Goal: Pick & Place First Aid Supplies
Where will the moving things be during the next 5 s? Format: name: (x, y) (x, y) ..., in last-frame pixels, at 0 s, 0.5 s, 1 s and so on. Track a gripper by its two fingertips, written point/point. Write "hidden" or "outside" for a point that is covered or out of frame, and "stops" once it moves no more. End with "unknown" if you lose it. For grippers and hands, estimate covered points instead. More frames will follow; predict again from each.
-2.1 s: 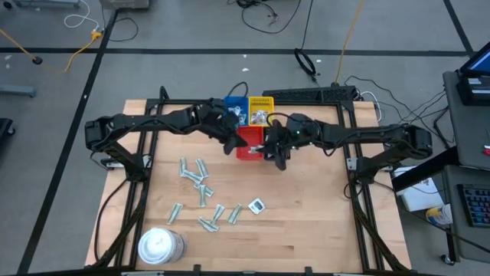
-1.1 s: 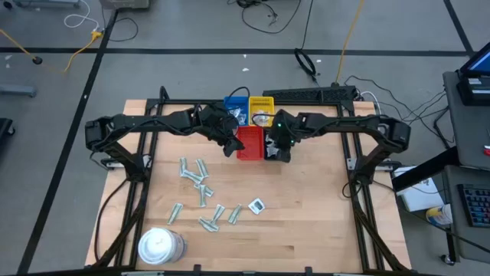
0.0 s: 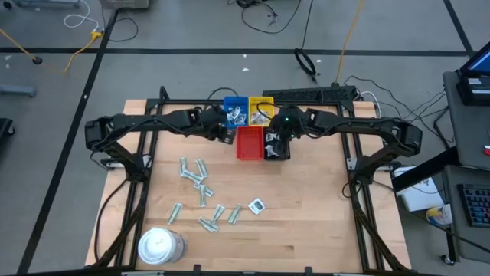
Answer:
white square wipe packet: hidden hidden (211, 127) hidden hidden hidden hidden (237, 139) (239, 141) (245, 144) (255, 144)
robot's left gripper: (223, 133)/(229, 134) (204, 129)/(213, 130) (208, 120)/(216, 119) (208, 131)/(216, 131) (209, 134)/(212, 134) (215, 138)/(216, 138) (226, 146)/(226, 146) (241, 139)/(241, 139) (245, 145)/(245, 145) (246, 146)/(246, 147) (242, 148)/(242, 151)
robot's right gripper: (266, 140)/(269, 130) (266, 141)/(268, 131) (266, 142)/(268, 131) (266, 142)/(268, 131) (265, 146)/(265, 136) (263, 144)/(264, 135) (256, 144)/(256, 136) (247, 144)/(247, 135) (244, 141)/(244, 133) (244, 142)/(244, 141) (250, 144)/(250, 144)

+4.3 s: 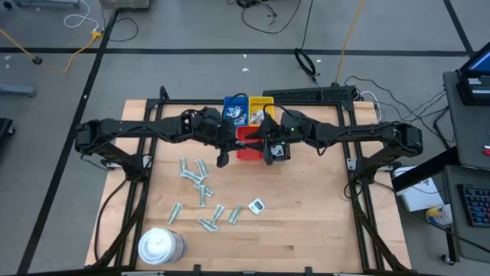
white square wipe packet: (240, 143) (251, 144) (262, 144) (273, 145) stops
robot's left gripper: (246, 147)/(246, 147) (246, 147)/(246, 148) (239, 150)/(240, 155) (238, 149)/(239, 155) (230, 133)/(235, 135) (207, 141)/(220, 143) (205, 131)/(217, 130) (212, 125)/(222, 122) (204, 117)/(214, 115) (205, 123)/(215, 122) (210, 124)/(212, 124)
robot's right gripper: (244, 143)/(244, 136) (245, 144)/(245, 144) (262, 141)/(262, 141) (274, 129)/(274, 129) (273, 134)/(276, 125) stops

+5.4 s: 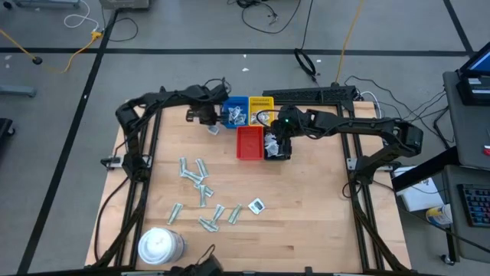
white square wipe packet: (213, 129) (217, 130) (231, 136) (241, 139) (247, 141) (255, 141) (263, 141) (271, 141) stops
robot's left gripper: (211, 125)/(211, 125) (215, 122)/(215, 122) (227, 124)/(227, 124) (250, 130)/(250, 130) (253, 133)/(253, 133) (245, 147)/(247, 152) (242, 155)/(245, 162) (242, 155)/(244, 162) (240, 156)/(242, 162) (221, 156)/(224, 162) (208, 155)/(211, 160)
robot's right gripper: (271, 135)/(272, 125) (268, 134)/(272, 125) (250, 138)/(253, 130) (247, 139)/(251, 132) (248, 139)/(249, 138) (256, 143)/(256, 143) (275, 131)/(275, 131) (274, 134)/(276, 127) (268, 160)/(270, 150) (266, 172)/(271, 164) (259, 191)/(262, 182)

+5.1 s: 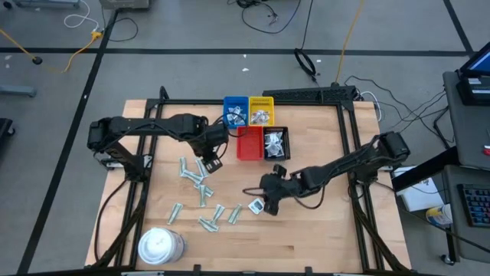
white square wipe packet: (256, 206) (256, 206) (256, 206) (256, 207) (258, 206) (262, 194) (267, 166) (271, 140) (275, 137) (279, 136) (280, 136)
robot's left gripper: (208, 155)/(211, 160) (208, 155)/(212, 161) (208, 156)/(212, 162) (208, 156)/(211, 162) (208, 156)/(211, 162) (209, 156)/(212, 162) (211, 156)/(214, 162) (214, 155)/(217, 161) (214, 155)/(218, 161) (225, 153)/(228, 159) (225, 153)/(228, 159)
robot's right gripper: (258, 195)/(261, 185) (261, 210)/(264, 201) (255, 203)/(259, 195) (256, 205)/(260, 196) (256, 203)/(257, 199) (261, 194)/(261, 194) (266, 172)/(266, 171) (275, 138)/(275, 138) (279, 134)/(281, 131) (265, 134)/(270, 124) (298, 135)/(304, 125)

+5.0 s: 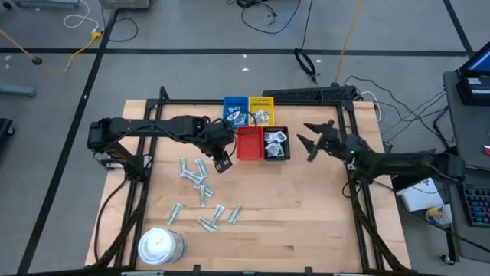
robot's left gripper: (225, 153)/(228, 159) (225, 152)/(229, 158) (227, 152)/(230, 158) (228, 156)/(231, 161) (235, 153)/(238, 158) (223, 167)/(228, 170) (196, 172)/(203, 175) (176, 194)/(190, 199) (169, 207)/(184, 214) (171, 214)/(183, 220) (179, 219)/(180, 220)
robot's right gripper: (298, 135)/(304, 125) (302, 137)/(309, 129) (302, 146)/(307, 136) stops

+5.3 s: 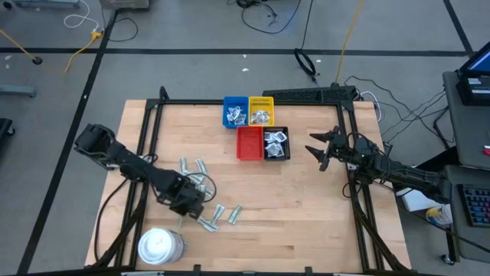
wrapped adhesive bandage: (181, 219) (181, 212) hidden hidden hidden (244, 141) (249, 141) stops
robot's left gripper: (183, 216)/(183, 216) (181, 207)/(181, 207) (181, 194)/(181, 194) (199, 174)/(199, 174) (228, 155)/(228, 155) (246, 137)/(246, 137) (252, 138)/(252, 138) (248, 135)/(256, 139) (242, 136)/(254, 140) (233, 138)/(244, 140) (214, 147)/(227, 148)

